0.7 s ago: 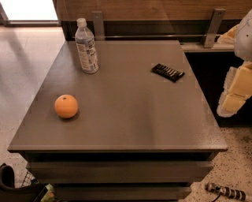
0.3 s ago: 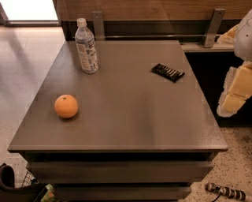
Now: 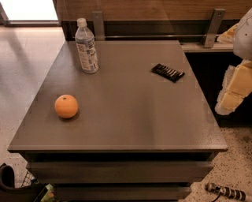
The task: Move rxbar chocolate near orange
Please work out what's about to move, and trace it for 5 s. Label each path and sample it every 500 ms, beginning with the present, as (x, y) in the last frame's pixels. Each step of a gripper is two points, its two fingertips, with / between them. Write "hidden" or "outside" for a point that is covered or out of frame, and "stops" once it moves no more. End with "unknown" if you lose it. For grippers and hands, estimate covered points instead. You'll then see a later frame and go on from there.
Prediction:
white robot gripper with yellow fingers: (220, 112)/(219, 39) (215, 89)/(230, 28) (203, 77)/(228, 29) (188, 72)/(216, 36) (171, 73)/(199, 44) (170, 73)/(196, 46) (163, 78)/(186, 52) (156, 83)/(176, 58) (154, 87)/(174, 62) (153, 83)/(173, 62) (157, 77)/(169, 64)

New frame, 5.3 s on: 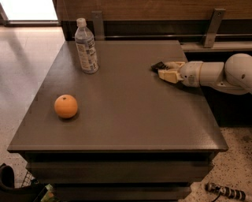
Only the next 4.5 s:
black rxbar chocolate bar: (167, 71) (167, 71) (167, 71) (162, 59) (160, 47) (154, 51) (133, 75) (112, 98) (105, 105) (104, 118)
white robot gripper with yellow fingers: (159, 73)/(165, 65) (159, 73)/(165, 65) (159, 73)/(165, 65) (155, 62)/(160, 53) (152, 49)/(158, 40) (146, 54)/(152, 43) (125, 78)/(130, 66) (105, 103)/(110, 88) (97, 110)/(102, 96) (93, 118)/(99, 101)

